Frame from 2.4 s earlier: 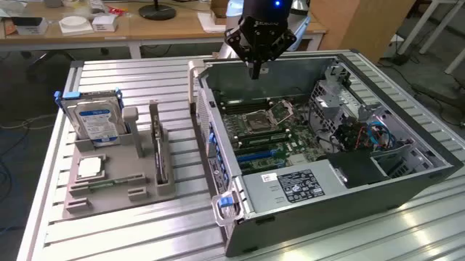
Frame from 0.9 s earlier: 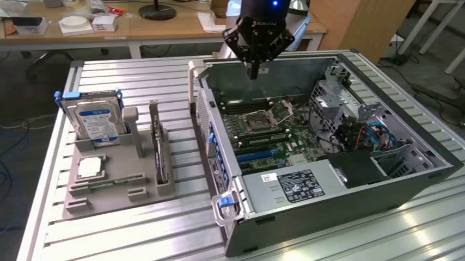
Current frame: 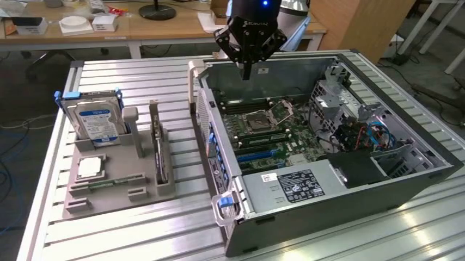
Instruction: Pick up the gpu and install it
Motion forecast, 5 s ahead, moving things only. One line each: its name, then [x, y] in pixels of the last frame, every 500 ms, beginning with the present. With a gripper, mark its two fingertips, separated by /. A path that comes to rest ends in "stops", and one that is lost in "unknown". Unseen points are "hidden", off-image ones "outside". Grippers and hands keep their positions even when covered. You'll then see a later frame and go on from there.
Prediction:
gripper: [244, 78]/[244, 78] [240, 79]/[240, 79] [236, 79]/[236, 79] [233, 79]/[232, 79] [229, 80]/[229, 80] [225, 80]/[224, 80] [221, 80]/[220, 81] [216, 81]/[216, 81] [212, 81]/[212, 81] [208, 82]/[208, 82] [203, 82]/[203, 82]

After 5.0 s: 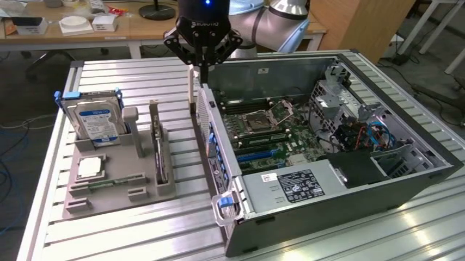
gripper: [203, 82]/[203, 82] [199, 82]/[199, 82] [194, 83]/[194, 83] [190, 83]/[190, 83] [185, 84]/[185, 84] [181, 84]/[181, 84] [177, 84]/[177, 84] [172, 85]/[172, 85] [167, 85]/[167, 85] [163, 86]/[163, 86] [159, 86]/[159, 86]

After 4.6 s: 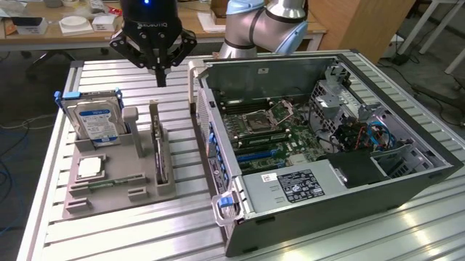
gripper: [162, 86]/[162, 86] [158, 86]/[158, 86] [154, 87]/[154, 87] [149, 87]/[149, 87] [145, 87]/[145, 87] [145, 87]/[145, 87] [145, 87]/[145, 87] [145, 87]/[144, 88] [151, 87]/[139, 88] [156, 86]/[133, 88] [160, 85]/[128, 87]

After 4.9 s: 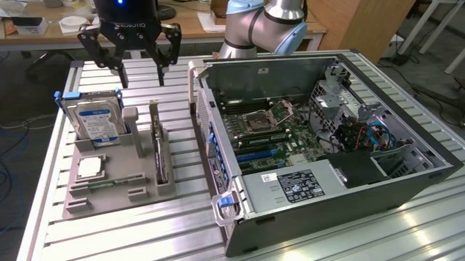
gripper: [159, 85]/[129, 87] [160, 84]/[128, 88] [160, 87]/[128, 91] [161, 90]/[129, 93] [161, 92]/[129, 96] [161, 95]/[130, 98] [162, 97]/[130, 101] [162, 100]/[131, 103] [162, 101]/[131, 105] stops

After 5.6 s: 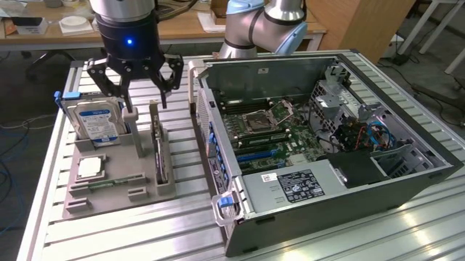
gripper: [163, 107]/[132, 111] [163, 109]/[133, 113] [164, 111]/[133, 114] [164, 112]/[134, 116] [164, 114]/[134, 118] [164, 116]/[134, 120] [165, 118]/[135, 122] [165, 121]/[135, 125] [165, 122]/[135, 127] stops

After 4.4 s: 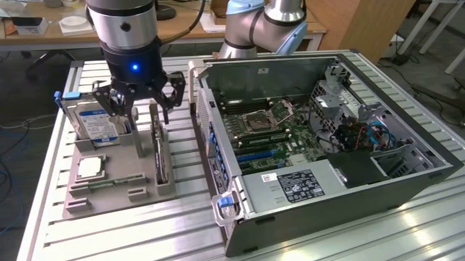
gripper: [165, 123]/[135, 128] [165, 124]/[136, 129] [165, 126]/[136, 131] [166, 126]/[137, 131] [167, 127]/[138, 132] [167, 128]/[138, 133] [167, 129]/[138, 134] [168, 131]/[139, 136] [168, 132]/[139, 137] stops

